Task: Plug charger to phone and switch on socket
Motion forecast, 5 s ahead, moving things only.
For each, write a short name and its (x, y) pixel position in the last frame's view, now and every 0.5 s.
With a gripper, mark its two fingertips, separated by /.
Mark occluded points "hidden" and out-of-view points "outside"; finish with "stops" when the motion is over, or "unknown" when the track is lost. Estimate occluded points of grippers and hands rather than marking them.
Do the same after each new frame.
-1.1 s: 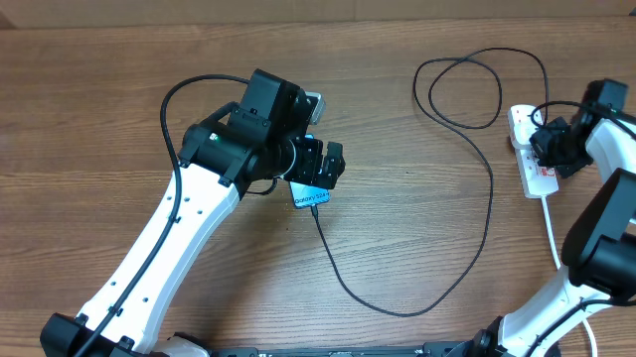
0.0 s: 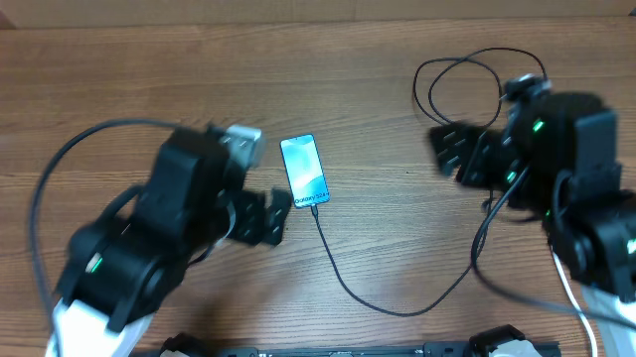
robot's left gripper: (235, 188)/(293, 203) (171, 230)/(240, 242) (177, 231)/(243, 242) (180, 232)/(246, 244) (121, 250)/(191, 238) (82, 242)/(150, 216) (124, 206)/(180, 195) (130, 200)/(177, 194) (140, 213)/(179, 197) (143, 222)/(180, 202) (143, 222)/(180, 202)
robot's right gripper: (417, 147)/(466, 151) (392, 210)/(448, 199) (412, 240)/(469, 226) stops

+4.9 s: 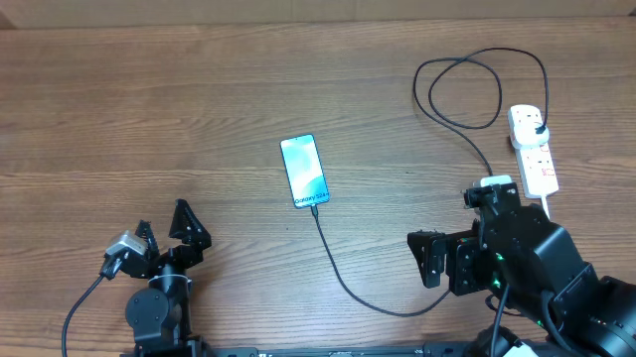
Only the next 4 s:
robot's right gripper: (412, 239)/(469, 226) (414, 238)/(471, 225) (446, 176)/(501, 183) (441, 194)/(489, 189) (436, 205)/(482, 198) (434, 207)/(479, 202) (439, 204)/(485, 201) stops

